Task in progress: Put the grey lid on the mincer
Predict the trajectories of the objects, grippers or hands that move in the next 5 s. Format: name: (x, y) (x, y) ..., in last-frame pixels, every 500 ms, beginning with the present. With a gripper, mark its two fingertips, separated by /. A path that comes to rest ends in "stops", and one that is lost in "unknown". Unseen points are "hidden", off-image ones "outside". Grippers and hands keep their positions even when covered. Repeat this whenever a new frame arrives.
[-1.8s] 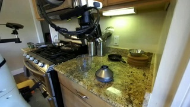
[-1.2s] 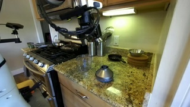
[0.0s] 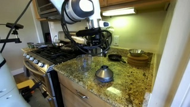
grey conical lid: (104, 74) (104, 74) (104, 74) (104, 74) (105, 74) (105, 74) (105, 73) (104, 72) (104, 67) (103, 60) (102, 52)
gripper: (105, 57)/(93, 56) (106, 58)/(94, 57) (106, 62)/(95, 61) (108, 66)/(97, 64) (110, 68)/(99, 67) (110, 69)/(102, 68) (111, 69)/(104, 67) (108, 68)/(102, 66) (109, 66)/(102, 64) (110, 58)/(103, 57) (107, 46)/(100, 47)

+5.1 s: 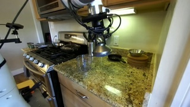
grey conical lid: (102, 50) (92, 47) (86, 48) (84, 50) (84, 52) (84, 54) (85, 54) (85, 55) (86, 55) (85, 55) (84, 54)
gripper: (105, 44)/(97, 45) (95, 40)/(88, 41) (88, 41)/(82, 43) (87, 45)/(80, 46) (87, 48)/(80, 48) (87, 49)/(81, 49) (88, 49)/(82, 49) (89, 49)/(83, 50) (89, 50)/(83, 50) (88, 49)/(82, 50) (87, 49)/(81, 50)

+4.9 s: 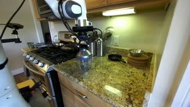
gripper: (87, 49)/(81, 50) (87, 49)/(81, 49) (87, 49)/(81, 50) (88, 49)/(81, 50) (88, 49)/(81, 50) (88, 49)/(82, 50) (88, 49)/(82, 50) (88, 50)/(80, 51) (89, 53)/(79, 54) (89, 51)/(78, 51) (88, 45)/(78, 46)

